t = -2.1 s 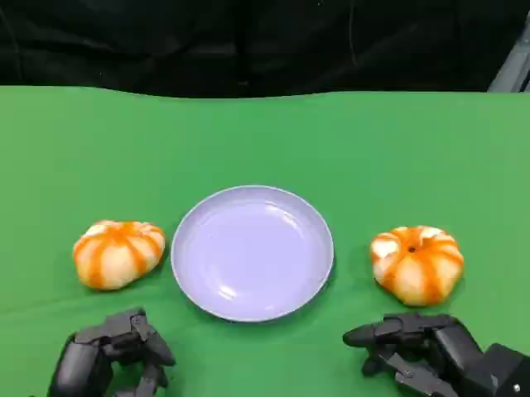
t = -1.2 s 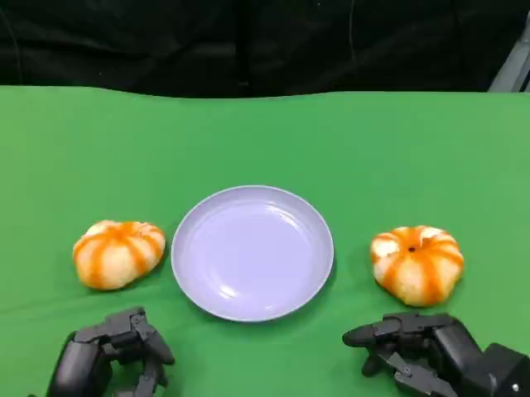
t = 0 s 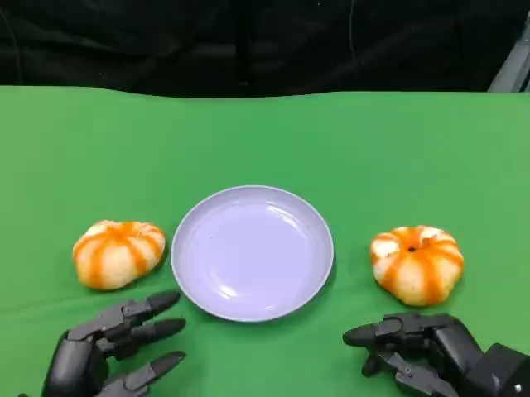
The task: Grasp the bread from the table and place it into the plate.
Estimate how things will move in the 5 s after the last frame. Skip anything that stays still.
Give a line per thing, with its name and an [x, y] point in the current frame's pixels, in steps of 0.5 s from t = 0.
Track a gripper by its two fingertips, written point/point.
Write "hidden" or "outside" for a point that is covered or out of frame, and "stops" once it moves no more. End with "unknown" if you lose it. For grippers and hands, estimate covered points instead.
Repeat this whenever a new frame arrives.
left gripper: [183, 356]/[178, 295] [159, 334]/[138, 246] [138, 306]/[119, 216] [139, 300]/[129, 219] [140, 294]/[138, 222] [141, 290]/[142, 223] [141, 288]/[143, 222] [141, 287]/[143, 222] [139, 282]/[142, 220] [137, 281]/[143, 222] [131, 277]/[140, 237]

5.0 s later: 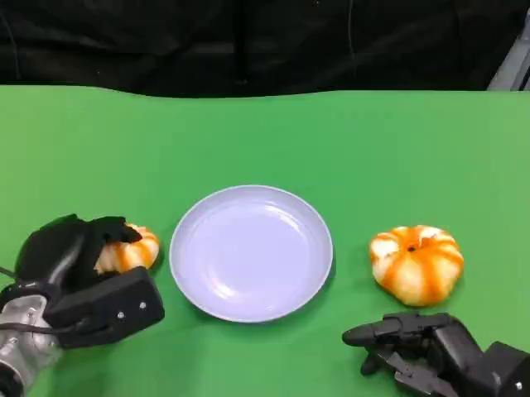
orange-striped bread roll: [115, 251] [107, 241] [115, 217] [151, 200] [189, 218] [222, 237] [240, 250] [240, 255] [242, 250] [247, 253] [251, 259]
left gripper: [131, 277]/[140, 237] [123, 270]/[128, 227] [129, 248]/[133, 204] [160, 235]/[169, 190] [195, 256]/[210, 210] [226, 275]/[244, 230] [243, 285]/[263, 242] [243, 286]/[265, 243] [247, 282]/[265, 230] [254, 280]/[265, 217] [259, 274]/[267, 205]

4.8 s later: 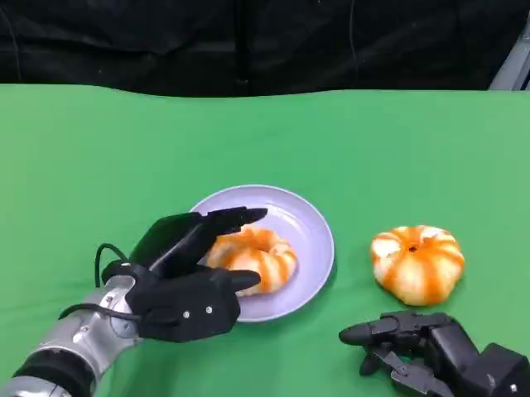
left gripper: [258, 278]/[266, 212] [260, 267]/[268, 196] [241, 251]/[243, 175] [217, 247]/[217, 171] [181, 250]/[176, 175] [142, 267]/[133, 194] [132, 286]/[123, 213] [134, 304]/[128, 232] [139, 324]/[138, 264] [148, 346]/[157, 313] [156, 367]/[172, 349]

